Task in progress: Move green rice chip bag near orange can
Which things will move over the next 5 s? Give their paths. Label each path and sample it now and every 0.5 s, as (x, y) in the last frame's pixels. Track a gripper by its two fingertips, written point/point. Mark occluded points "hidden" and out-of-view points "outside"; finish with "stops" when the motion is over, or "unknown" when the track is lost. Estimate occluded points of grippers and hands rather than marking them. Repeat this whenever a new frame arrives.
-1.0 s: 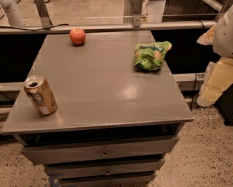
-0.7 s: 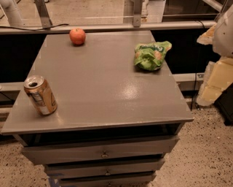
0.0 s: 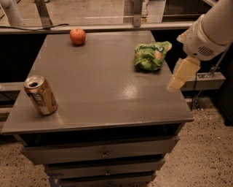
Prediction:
green rice chip bag: (151, 56) (151, 56) (151, 56) (150, 53) (147, 51) (140, 50) (128, 49) (124, 50) (112, 60) (100, 69) (95, 71)
robot gripper: (169, 89)/(177, 39) (154, 79)/(166, 37) (145, 72)/(161, 38) (142, 65)/(153, 44) (142, 59)/(148, 46) (139, 54)/(142, 46) (131, 51)/(134, 44) (128, 54)/(131, 45) (117, 66)/(121, 54) (107, 80)/(109, 68) (100, 87)/(99, 74)

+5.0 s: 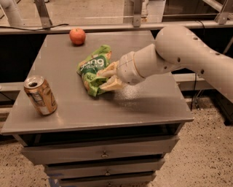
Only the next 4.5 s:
green rice chip bag: (95, 71) (86, 74) (75, 79) (67, 84) (67, 85) (67, 86) stops
robot gripper: (100, 87)/(99, 74) (92, 89)/(90, 77) (80, 92)/(78, 80) (71, 95)/(69, 83) (72, 96)/(70, 84) (75, 102)/(72, 80) (84, 117)/(77, 68) (97, 103)/(92, 49) (110, 88)/(107, 30) (121, 72)/(123, 13)

